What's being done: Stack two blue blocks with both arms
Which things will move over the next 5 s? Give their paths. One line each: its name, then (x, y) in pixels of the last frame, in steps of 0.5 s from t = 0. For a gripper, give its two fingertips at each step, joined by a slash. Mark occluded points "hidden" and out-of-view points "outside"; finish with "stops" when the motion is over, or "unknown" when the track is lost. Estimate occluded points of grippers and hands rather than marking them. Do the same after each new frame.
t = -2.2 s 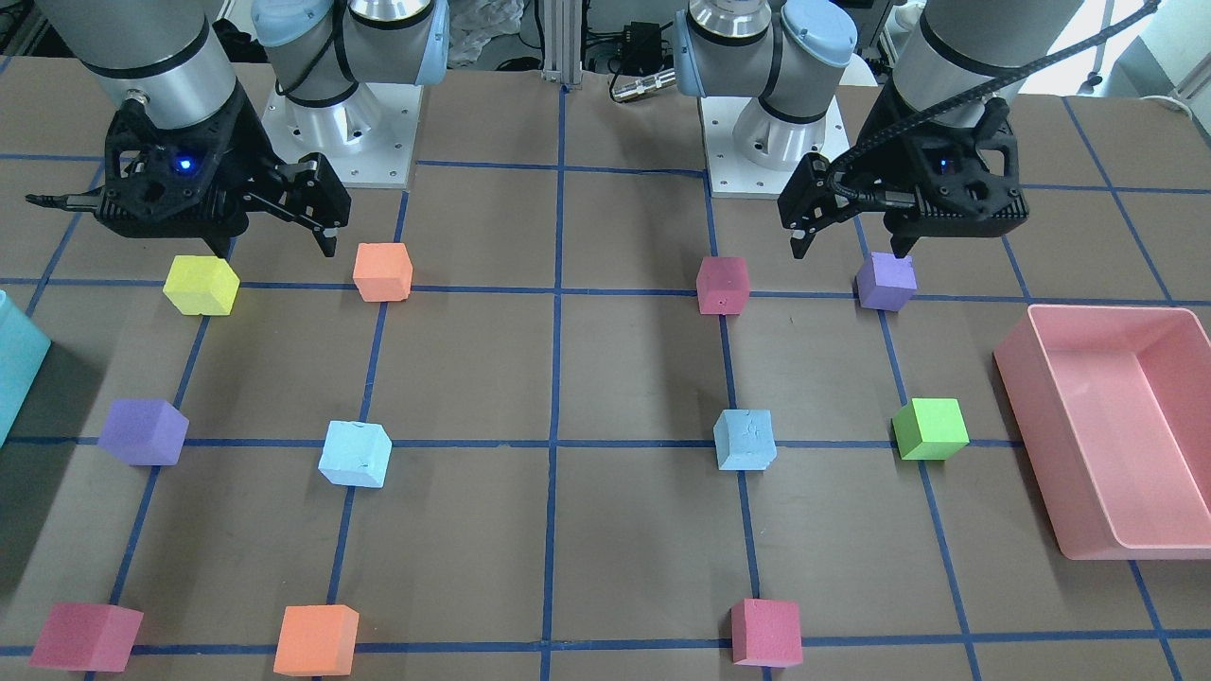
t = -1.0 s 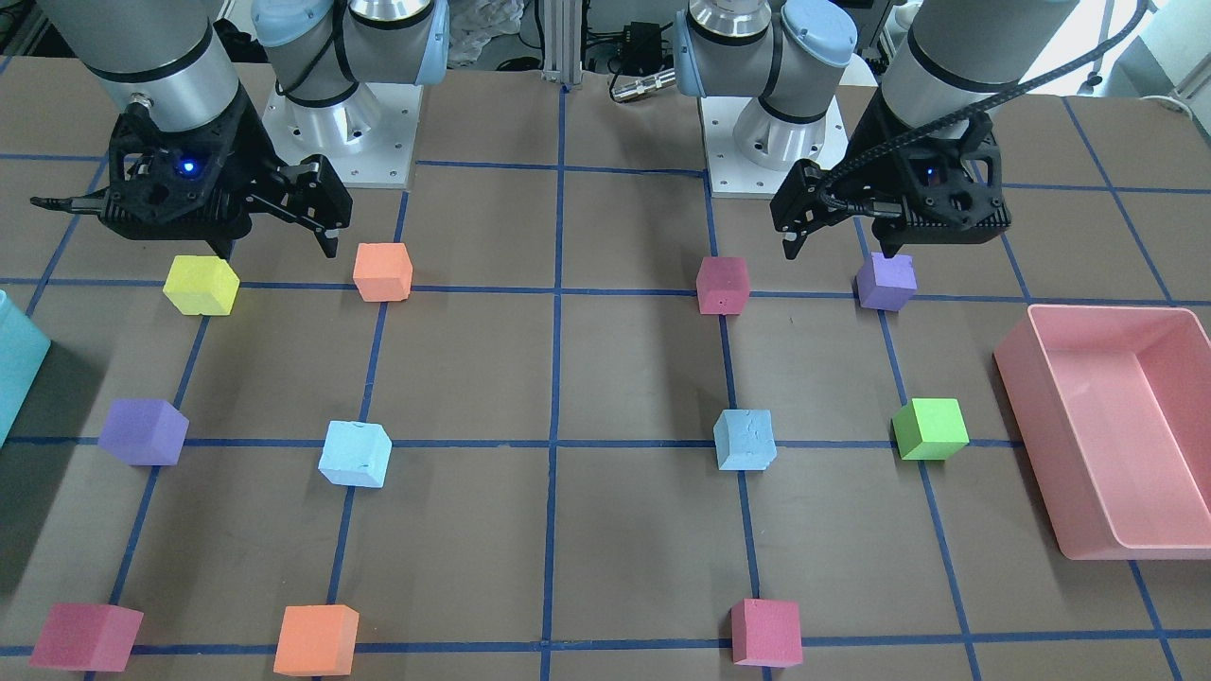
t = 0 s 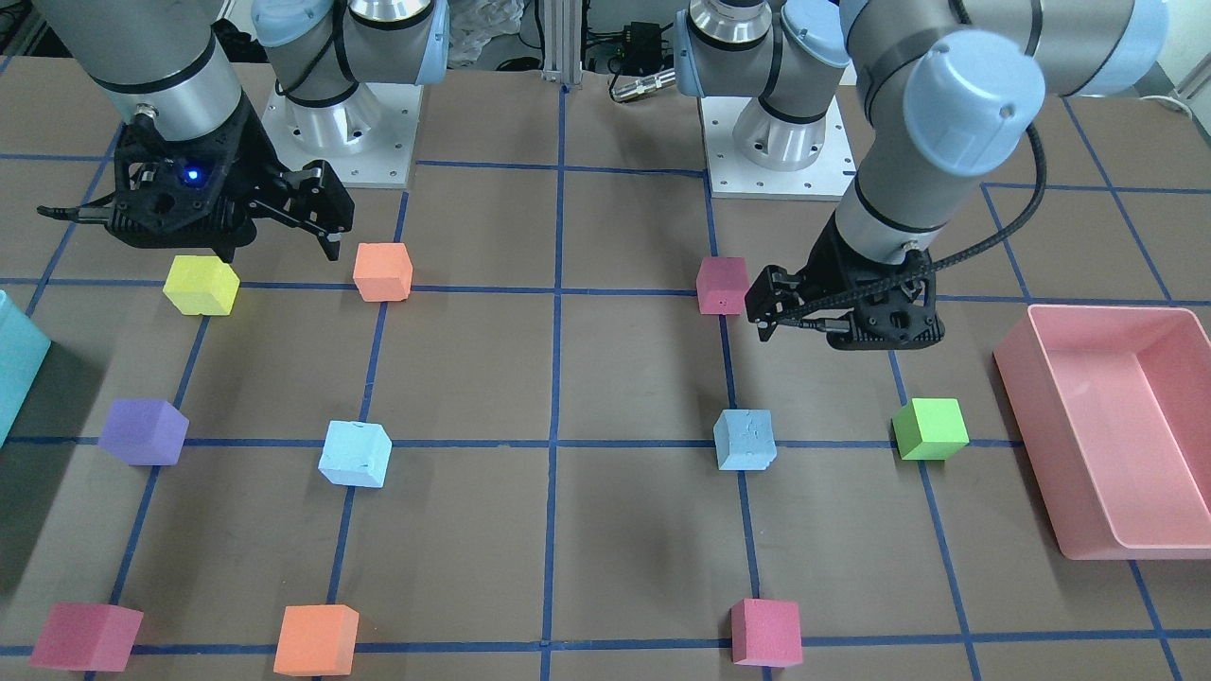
light blue block: (356, 454) (356, 454) (356, 454) (356, 454) (356, 454) (399, 429) (472, 386) (538, 348) stops
light blue block: (745, 439) (745, 439) (745, 439) (745, 439) (745, 439) (745, 439) (745, 439) (746, 438) (752, 431) (758, 424) (734, 406)
robot's left gripper: (844, 332)/(765, 333) (816, 390)/(744, 392) (791, 424)/(724, 427) (780, 432)/(715, 433) (778, 432)/(715, 434) (779, 440)/(715, 442) (773, 441)/(715, 443) (763, 444)/(724, 445) (770, 444)/(729, 445) (779, 428)/(739, 428) (769, 403)/(727, 404)
robot's right gripper: (334, 256)/(238, 258) (356, 364)/(269, 367) (368, 455)/(289, 457) (380, 460)/(306, 460) (380, 455)/(327, 451) (385, 440)/(342, 437) (492, 351)/(449, 354) (548, 348)/(510, 351) (565, 339)/(528, 342) (564, 339)/(527, 342) (573, 338)/(513, 342)

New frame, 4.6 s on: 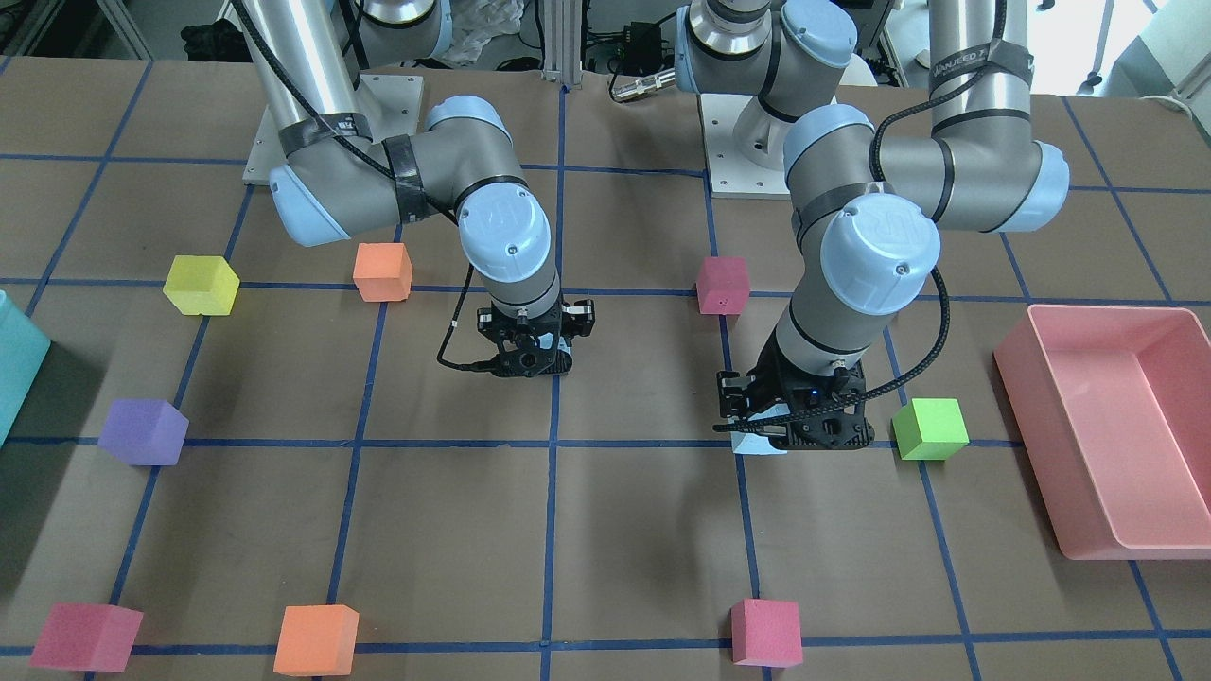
light blue block: (759, 424) (731, 404) (704, 384) (655, 357) (585, 324) (552, 314) stops
robot's left gripper: (780, 425)/(739, 426) (767, 401)/(725, 402) (742, 384)/(700, 386) (669, 356)/(629, 359) (600, 323)/(562, 327) (567, 315)/(529, 319) (558, 322)/(521, 324) (557, 325)/(519, 327) (562, 321)/(525, 324) (568, 322)/(516, 326) (598, 318)/(526, 321)
robot's right gripper: (565, 339)/(525, 342) (575, 337)/(511, 342) (550, 336)/(479, 341) (470, 330)/(389, 334) (427, 324)/(339, 329) (413, 295)/(320, 299) (401, 255)/(309, 257) (366, 253)/(274, 251) (333, 243)/(239, 237) (338, 231)/(245, 226) (337, 230)/(243, 224)

